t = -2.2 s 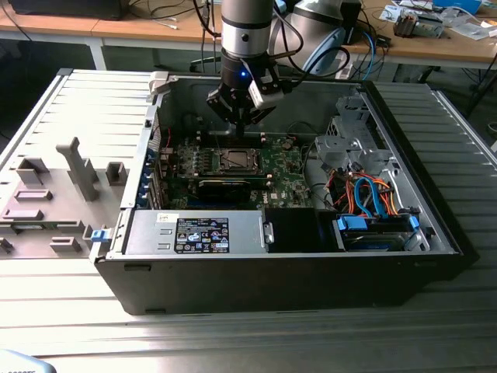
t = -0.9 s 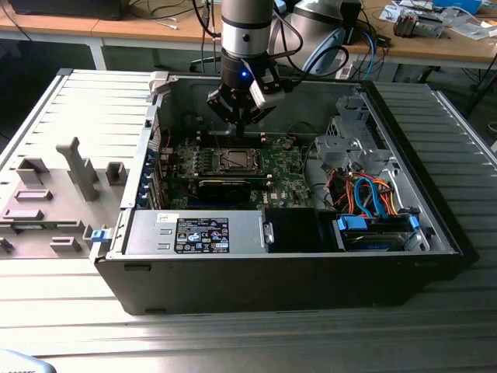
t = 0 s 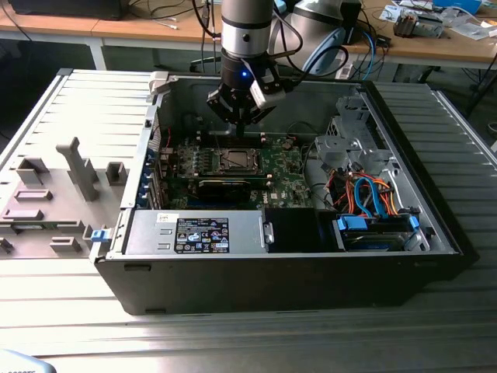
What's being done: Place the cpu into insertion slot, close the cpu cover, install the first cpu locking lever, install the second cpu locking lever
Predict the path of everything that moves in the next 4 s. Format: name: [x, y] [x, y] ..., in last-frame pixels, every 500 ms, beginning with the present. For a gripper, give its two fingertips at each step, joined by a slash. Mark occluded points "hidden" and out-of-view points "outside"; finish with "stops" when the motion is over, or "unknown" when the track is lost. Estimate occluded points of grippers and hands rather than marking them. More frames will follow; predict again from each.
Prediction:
gripper: [241, 139]/[240, 139] [241, 139]/[240, 139] [241, 139]/[240, 139] [241, 139]/[240, 139] [241, 139]/[240, 139] [241, 139]/[240, 139] [237, 139]/[237, 139] [227, 138]/[227, 138] [220, 138]/[220, 138]

